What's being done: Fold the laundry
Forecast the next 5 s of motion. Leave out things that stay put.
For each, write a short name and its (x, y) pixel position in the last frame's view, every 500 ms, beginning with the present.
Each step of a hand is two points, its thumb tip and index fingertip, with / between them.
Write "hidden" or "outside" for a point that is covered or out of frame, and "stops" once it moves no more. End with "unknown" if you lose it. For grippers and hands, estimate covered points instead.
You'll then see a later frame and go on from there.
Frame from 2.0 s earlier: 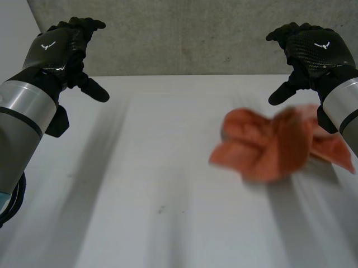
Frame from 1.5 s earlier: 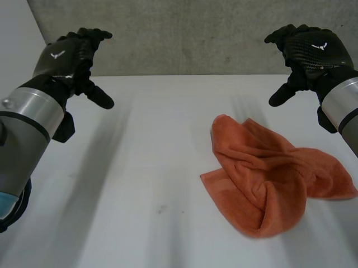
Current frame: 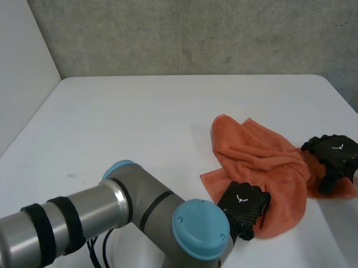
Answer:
orange towel: (268, 176) (263, 166) (247, 174) (240, 169) (186, 137) (152, 130) (151, 152) (151, 175) (157, 169) (166, 156) (174, 144)
left robot hand: (251, 237)/(268, 200) (205, 172)/(216, 145) (166, 144)/(174, 126) (155, 138)/(162, 121) (90, 72)/(97, 58) (60, 52)/(67, 39) (77, 89)/(84, 75) (94, 125)/(100, 112) (92, 131)/(98, 118) (84, 130)/(91, 116) (76, 128)/(84, 115)
right robot hand: (322, 192)/(302, 148) (322, 185)/(305, 140) (304, 182)/(290, 144) (281, 172)/(272, 151) (286, 105)/(282, 91) (285, 84)/(279, 68) (266, 118)/(258, 99) (248, 153)/(236, 130) (248, 148)/(238, 128) (252, 133)/(245, 118) (257, 119)/(252, 108)

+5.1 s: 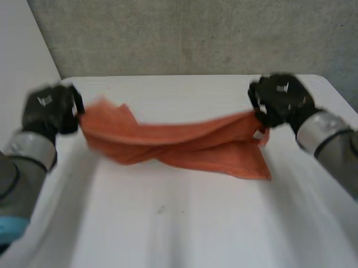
orange towel: (176, 141) (181, 152) (181, 156) (181, 155) (175, 157) (174, 117) (171, 79) (163, 121) (167, 129) (172, 144) (178, 164)
left robot hand: (74, 128)/(82, 114) (99, 169)/(106, 116) (99, 181)/(116, 144) (108, 181)/(120, 166) (73, 168)/(86, 150) (43, 100)/(54, 84) (42, 60)/(49, 48) (65, 145)/(69, 129) (60, 160)/(63, 142) (42, 166)/(50, 148) (42, 169)/(56, 146)
right robot hand: (258, 116)/(254, 106) (272, 132)/(272, 124) (277, 141)/(277, 132) (276, 141)/(276, 133) (290, 154)/(286, 145) (299, 97)/(293, 92) (285, 54)/(276, 44) (268, 143)/(257, 124) (280, 158)/(275, 148) (297, 168)/(290, 159) (309, 174)/(298, 160)

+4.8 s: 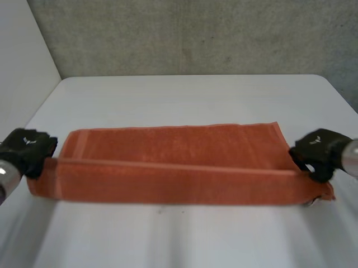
orange towel: (178, 166) (178, 160) (178, 153) (178, 151) (221, 154) (212, 153) (188, 156) (181, 158) (183, 158) (187, 158) (187, 160)
left robot hand: (35, 175)/(49, 157) (53, 161)/(67, 129) (71, 148)/(84, 102) (84, 149)/(94, 96) (88, 155)/(95, 101) (86, 154)/(93, 100) (88, 153)/(96, 98) (115, 162)/(125, 110) (143, 175)/(156, 126) (123, 178)/(138, 128) (123, 169)/(135, 109)
right robot hand: (312, 177)/(302, 167) (303, 170)/(292, 148) (294, 163)/(282, 129) (292, 164)/(284, 143) outside (175, 148)/(163, 136) (158, 162)/(137, 131) (187, 178)/(166, 137) (244, 183)/(232, 150) (250, 168)/(246, 150) (205, 132)/(192, 114)

